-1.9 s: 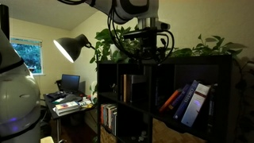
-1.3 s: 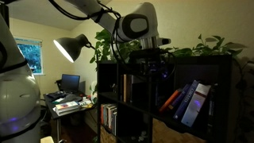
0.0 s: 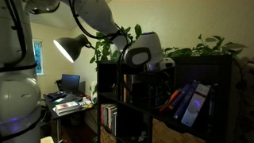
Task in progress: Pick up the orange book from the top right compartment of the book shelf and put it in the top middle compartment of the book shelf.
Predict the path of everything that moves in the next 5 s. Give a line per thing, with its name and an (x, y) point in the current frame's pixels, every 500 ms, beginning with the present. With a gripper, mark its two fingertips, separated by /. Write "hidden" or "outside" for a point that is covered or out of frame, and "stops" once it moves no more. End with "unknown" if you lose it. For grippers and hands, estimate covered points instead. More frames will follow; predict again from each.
gripper: (169, 96)/(156, 92) (170, 98)/(157, 93) (168, 98)/(156, 92) (170, 97)/(158, 92) (171, 97)/(158, 92) (177, 96)/(164, 92) (179, 100)/(166, 94) (178, 100)/(167, 95) (175, 99)/(168, 96) (172, 97)/(168, 95) (169, 96)/(167, 95)

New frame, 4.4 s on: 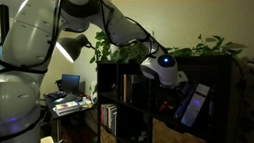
orange book: (169, 100) (167, 99) (165, 99) (164, 99) (163, 99) (162, 99) (162, 100) (163, 100) (165, 100) stops
gripper: (172, 98)/(169, 96) (170, 96)/(167, 95) (167, 96)/(164, 95) (165, 98)/(162, 97) (165, 98)/(162, 97) (163, 97)/(160, 96) (164, 96)/(161, 96) (163, 97)/(160, 96) (168, 97)/(159, 94) (172, 95)/(158, 90) (173, 97)/(161, 91)

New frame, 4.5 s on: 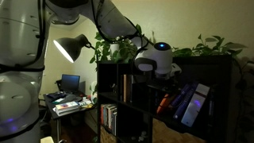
orange book: (166, 101) (166, 101) (167, 101) (166, 101) (166, 101) (165, 101) (163, 103) (159, 105) (158, 105) (158, 105) (154, 106)
gripper: (171, 95)/(158, 91) (173, 96)/(160, 91) (172, 99)/(160, 93) (172, 98)/(163, 94) (170, 97)/(167, 95) (169, 96)/(166, 95) (168, 98)/(165, 97) (164, 99)/(161, 98) (162, 99)/(159, 98) (162, 99)/(159, 98) (158, 99)/(155, 98)

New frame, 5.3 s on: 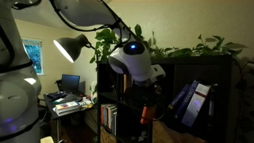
orange book: (150, 107) (141, 104) (136, 100) (134, 96) (132, 91) (135, 96) (136, 91) (136, 91) stops
gripper: (153, 100)/(149, 99) (143, 98)/(140, 97) (135, 92)/(132, 92) (129, 86)/(127, 86) (133, 86)/(131, 86) (136, 91)/(133, 91) (136, 85)/(134, 85) (136, 85)/(134, 85) (138, 88)/(135, 88) (140, 87)/(133, 88) (141, 89)/(131, 90)

